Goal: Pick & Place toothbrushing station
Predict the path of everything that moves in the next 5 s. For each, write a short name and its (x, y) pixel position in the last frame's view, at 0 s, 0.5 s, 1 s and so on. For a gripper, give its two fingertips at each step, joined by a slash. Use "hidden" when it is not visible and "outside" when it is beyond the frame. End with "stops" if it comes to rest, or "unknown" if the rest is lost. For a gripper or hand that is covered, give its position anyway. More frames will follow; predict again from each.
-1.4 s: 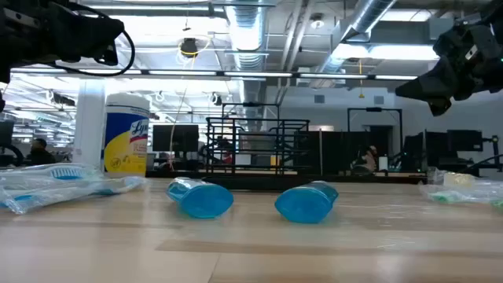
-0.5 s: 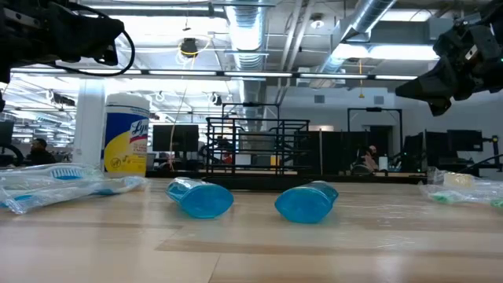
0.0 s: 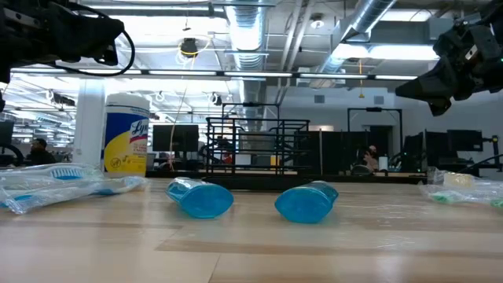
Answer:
robot's left gripper: (123, 29)/(122, 28) (123, 29)/(122, 28) (123, 28)/(122, 28) (122, 16)/(121, 16) (125, 22)/(123, 21) (157, 86)/(156, 84) (172, 79)/(170, 74) (158, 82)/(153, 79) (128, 126)/(122, 122) (93, 156)/(85, 152) (78, 153)/(69, 142)
robot's right gripper: (395, 93)/(395, 93) (395, 93)/(395, 93) (394, 94)/(394, 94) (390, 64)/(390, 64) (390, 54)/(390, 54) (365, 65)/(365, 65) (303, 66)/(304, 68) (285, 36)/(286, 39) (286, 44)/(288, 46) (287, 40)/(288, 42) (287, 40)/(288, 42)

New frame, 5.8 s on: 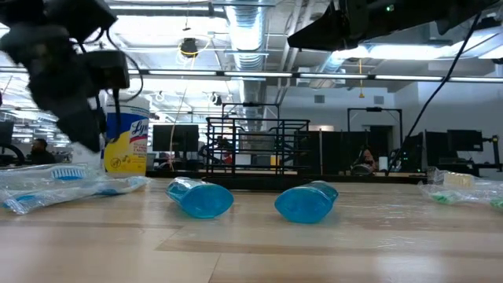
wrapped light green toothbrush: (33, 175) (33, 175) (44, 168) (54, 162) (111, 108) (188, 50) (222, 50) (226, 63) (231, 76) (232, 91) (229, 110)
robot's left gripper: (100, 151)/(94, 140) (85, 175)/(82, 166) (93, 171)/(90, 160) (102, 178)/(102, 177) (177, 71)/(177, 71) (206, 5)/(206, 5) (231, 3)/(231, 3) (247, 15)/(247, 15) (252, 48)/(252, 47) (233, 56)/(233, 49) (210, 49)/(208, 41)
robot's right gripper: (288, 43)/(289, 45) (288, 45)/(289, 46) (288, 54)/(290, 55) (288, 51)/(289, 53) (287, 51)/(289, 52) (288, 51)/(289, 53) (288, 54)/(289, 55) stops

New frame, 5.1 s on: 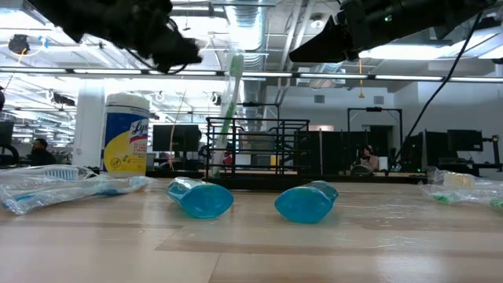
wrapped white and blue toothbrush: (79, 192) (79, 192) (79, 192) (80, 192) (81, 192) (83, 191) (112, 176) (162, 130) (192, 99) (204, 84) (210, 68)
robot's left gripper: (200, 62)/(196, 54) (152, 114)/(151, 99) (119, 152)/(120, 142) (130, 172)/(135, 161) (141, 183)/(147, 173) (146, 190)/(151, 180) (165, 168)/(165, 168) (196, 84)/(196, 84) (202, 60)/(202, 60) (208, 42)/(208, 42) (207, 28)/(207, 27)

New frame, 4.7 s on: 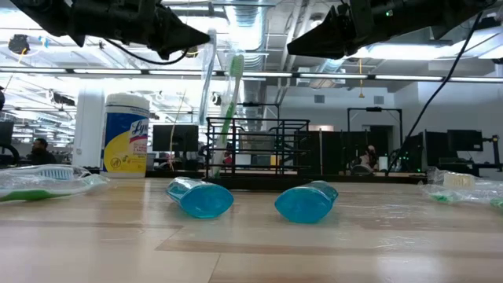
wrapped white and blue toothbrush: (207, 78) (214, 70) (223, 93) (224, 104) (221, 110) (219, 115) (216, 120) stops
robot's left gripper: (209, 39)/(209, 39) (211, 36)/(211, 36) (222, 53)/(222, 53) (224, 61)/(224, 60) (222, 69)/(222, 68) (223, 69)/(222, 58) (208, 23)/(203, 9) (208, 18)/(206, 9) (206, 12)/(207, 3) (212, 35)/(213, 30) (224, 51)/(223, 47)
robot's right gripper: (287, 49)/(288, 51) (287, 50)/(288, 52) (288, 52)/(288, 54) (288, 53)/(289, 55) (288, 53)/(288, 55) (288, 53)/(289, 55) (288, 54)/(289, 56) (282, 24)/(283, 28) (282, 33)/(284, 37) (281, 37)/(283, 41) (266, 32)/(269, 37)

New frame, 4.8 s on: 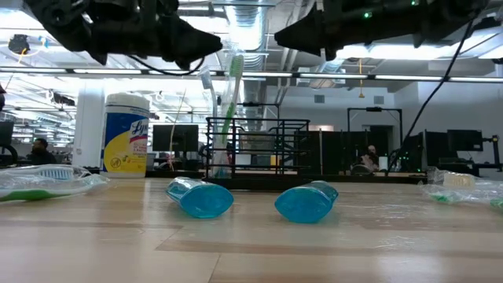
wrapped blue toothbrush: (14, 178) (14, 178) (14, 178) (14, 178) (14, 178) (14, 178) (14, 179) (12, 182) (16, 181) (64, 140) (144, 55)
wrapped green and white toothbrush: (39, 190) (39, 190) (39, 190) (39, 190) (39, 190) (39, 190) (41, 190) (46, 191) (47, 191) stops
robot's left gripper: (222, 48)/(220, 43) (225, 47)/(224, 44) (225, 83)/(225, 82) (203, 55)/(203, 54) (154, 92)/(149, 85) (91, 133)/(85, 122) (48, 158)/(41, 144) (40, 188)/(34, 179) (42, 186)/(40, 183) (105, 126)/(105, 125) (178, 11)/(178, 11)
robot's right gripper: (273, 37)/(276, 41) (254, 38)/(257, 41) (252, 50)/(255, 53) (256, 60)/(261, 61) (294, 45)/(301, 45) (300, 58)/(308, 57) stops

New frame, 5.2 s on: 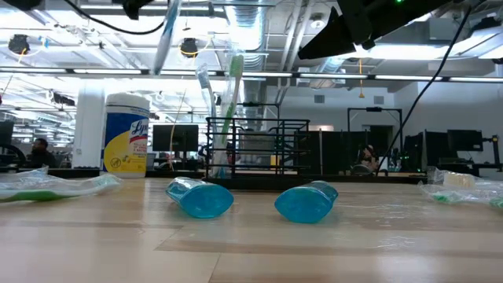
wrapped blue toothbrush: (169, 25) (204, 20) (221, 52) (222, 80) (222, 96) (212, 112) stops
wrapped green and white toothbrush: (50, 191) (50, 191) (50, 191) (50, 191) (50, 191) (50, 191) (50, 191) (50, 191) (53, 191) (69, 182) (127, 141)
robot's left gripper: outside outside (226, 9)/(227, 8) (230, 39)/(230, 38) (232, 60)/(233, 56) (219, 13)/outside (154, 97)/(148, 81) (93, 162)/(91, 147) (83, 190)/(80, 174) (96, 181)/(95, 179) (170, 97)/(170, 97)

